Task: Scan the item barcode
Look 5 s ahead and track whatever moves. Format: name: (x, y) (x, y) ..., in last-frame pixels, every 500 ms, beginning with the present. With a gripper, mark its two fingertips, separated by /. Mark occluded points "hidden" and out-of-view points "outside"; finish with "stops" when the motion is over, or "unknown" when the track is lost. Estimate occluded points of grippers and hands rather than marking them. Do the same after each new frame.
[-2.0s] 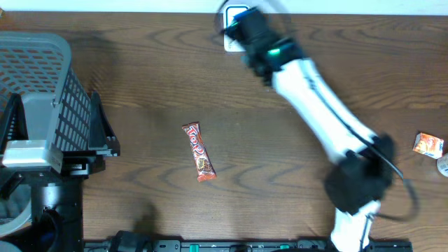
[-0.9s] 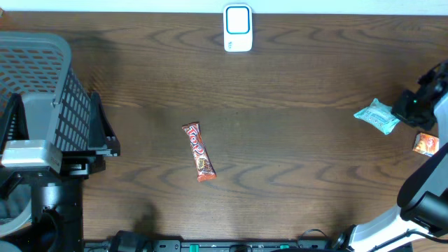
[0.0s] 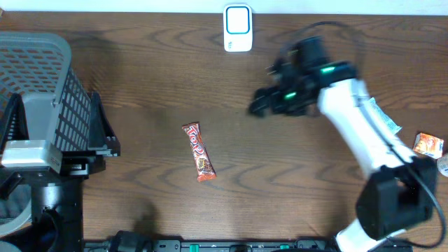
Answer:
red candy bar: (199, 152) (199, 152) (199, 152) (198, 151) (211, 145) (232, 135) (246, 131) (240, 142) (238, 146) stops
robot's right gripper: (247, 111)/(276, 110) (196, 160)/(221, 151) (195, 176)/(221, 164) (199, 171)/(212, 164) (242, 165)/(242, 165) (272, 131)/(272, 131) (257, 150)/(257, 150) (234, 179)/(239, 160) (218, 176)/(240, 154) (228, 133)/(256, 117) (219, 136)/(242, 120)

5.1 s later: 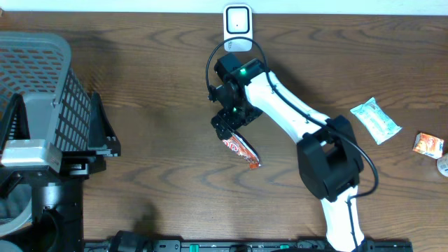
red candy bar: (238, 146) (238, 146) hidden hidden (252, 137) (252, 137) (252, 137) (252, 137) (254, 136) stops
robot's right gripper: (220, 137)/(242, 122) (229, 141)/(229, 141) (263, 134)/(263, 134) (230, 143)/(236, 136) (216, 153)/(216, 153) (224, 135)/(254, 122) (247, 142)/(271, 129) (242, 124)/(242, 124) (236, 134)/(236, 134) (240, 140)/(240, 140) (250, 128)/(250, 128)

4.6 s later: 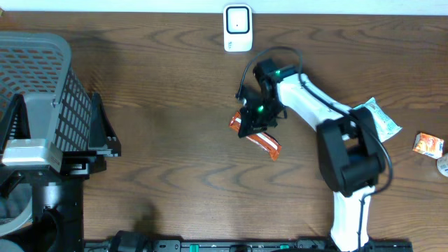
red candy bar: (255, 136) (256, 137) (260, 139) (263, 139) (264, 140) (265, 140) (266, 140) (266, 141) stops
robot's right gripper: (240, 134)/(240, 134) (251, 134)/(251, 134) (256, 139)/(256, 139) (268, 140)/(268, 140) (274, 152)/(274, 152) (278, 141)/(278, 141) (283, 154)/(283, 154) (276, 135)/(276, 135) (280, 161)/(280, 161) (259, 137)/(286, 123) (267, 148)/(283, 137)

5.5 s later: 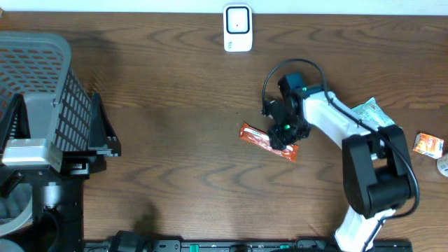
red candy bar: (269, 142) (269, 150) (263, 131) (259, 103) (268, 38) (265, 20) (259, 13) (253, 23) (253, 32) (252, 34) (289, 29)
robot's left gripper: (22, 94)/(94, 94) (22, 94)/(94, 94) (22, 94)/(94, 94) (22, 94)/(94, 94) (22, 94)/(94, 94) (22, 94)/(94, 94) (29, 96)/(99, 96) (41, 100)/(108, 101) stops
robot's right gripper: (273, 148)/(285, 140) (274, 156)/(274, 156) (269, 128)/(269, 128) (279, 113)/(279, 113) (280, 37)/(280, 37) (287, 9)/(287, 9) (268, 8)/(268, 8) (260, 25)/(260, 25) (256, 39)/(256, 39) (255, 41)/(255, 41) (277, 16)/(277, 16)

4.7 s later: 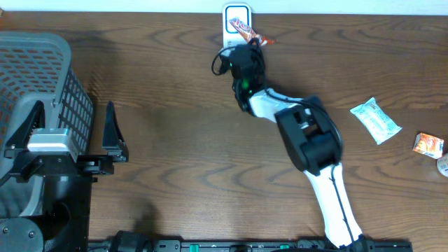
red candy bar: (251, 33) (315, 27) (358, 73) (417, 122) stops
robot's left gripper: (43, 101)/(109, 102) (43, 101)/(109, 102) (45, 101)/(111, 103) (51, 104)/(114, 106) (9, 104)/(81, 96) outside/(37, 123) outside/(35, 190) outside/(37, 212) outside/(64, 195) stops
robot's right gripper: (256, 36)/(256, 36) (311, 21)/(311, 21) (402, 88)/(402, 88) (397, 106)/(429, 121) outside (442, 6)/outside outside outside (401, 155)/outside (364, 135)/(402, 137) (336, 134)/(364, 142)

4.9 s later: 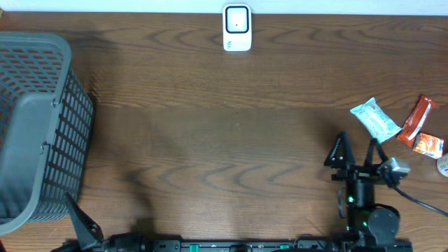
robot's left gripper: outside/(65, 195) outside/(70, 186) (30, 172)/(84, 156) (58, 155)/(102, 140) (70, 150)/(111, 135) (81, 147)/(118, 134) (90, 151)/(125, 138) stops
robot's right gripper: (341, 132)/(371, 138) (333, 137)/(360, 146) stops

